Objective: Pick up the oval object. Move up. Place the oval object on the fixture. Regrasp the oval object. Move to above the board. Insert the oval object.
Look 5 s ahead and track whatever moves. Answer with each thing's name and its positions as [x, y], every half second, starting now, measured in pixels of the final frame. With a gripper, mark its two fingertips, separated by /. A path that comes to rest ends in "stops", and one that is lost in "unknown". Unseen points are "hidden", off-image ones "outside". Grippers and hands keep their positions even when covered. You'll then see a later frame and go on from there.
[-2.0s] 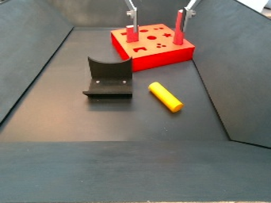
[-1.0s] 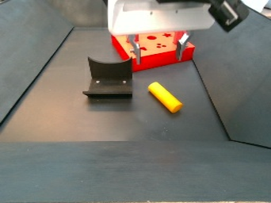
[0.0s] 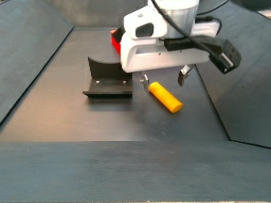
yellow oval peg: [166, 97] [166, 97] [166, 97] [167, 97] [170, 98] [173, 96] [175, 87] [178, 72] [182, 58] [188, 37] [169, 23]
gripper: [148, 89]/[178, 84] [152, 95]/[180, 90] [152, 97]/[180, 93] [160, 96]/[173, 94] [161, 97]/[174, 95] [162, 98]/[175, 96] [164, 87]/[177, 85] [165, 74]/[179, 72] [167, 58]/[182, 56] [171, 38]/[187, 37] [155, 24]/[172, 25]

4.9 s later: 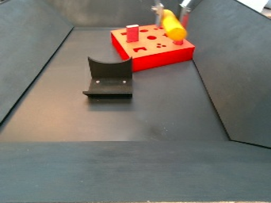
yellow oval peg: [173, 25] [152, 17] [135, 14] [123, 18] [113, 21] [108, 20] [110, 36] [111, 59] [110, 71] [109, 73] [109, 73]
gripper: [159, 26]/[176, 26] [141, 19]/[158, 20] [127, 15]/[143, 16] [114, 20]/[131, 21] [105, 19]/[121, 21] [100, 18]/[117, 18] [103, 31]/[118, 31] [103, 56]/[117, 56] [97, 70]/[122, 69] [91, 54]/[122, 54] [87, 34]/[122, 34]

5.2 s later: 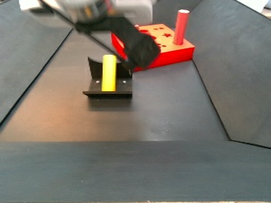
gripper: [87, 30]/[122, 29] [89, 5]/[124, 3] [88, 7]/[123, 4] [89, 9]/[124, 4] [88, 9]/[125, 5] [88, 7]/[126, 5] [87, 5]/[126, 3] [92, 23]/[128, 20] [95, 49]/[128, 46] [97, 66]/[127, 64] [96, 69]/[126, 67]

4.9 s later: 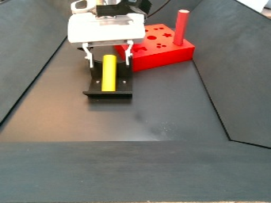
yellow oval peg: [109, 73] [111, 71] [108, 45] [107, 17] [106, 1] hidden hidden hidden hidden hidden hidden
gripper: [96, 69]/[126, 67] [104, 64]/[118, 63] [102, 39]/[116, 38] [99, 9]/[115, 9] outside outside outside outside outside outside outside

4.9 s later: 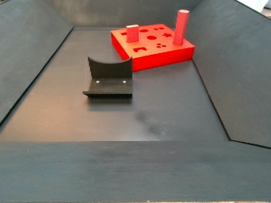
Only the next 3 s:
yellow oval peg: hidden [146, 0] [147, 6] [147, 11] [147, 15] [146, 17] [144, 21]
gripper: outside outside [143, 2]/[152, 1] [143, 9]/[152, 8] [143, 11]/[152, 10] [142, 13]/[151, 12] [138, 17]/[147, 15]

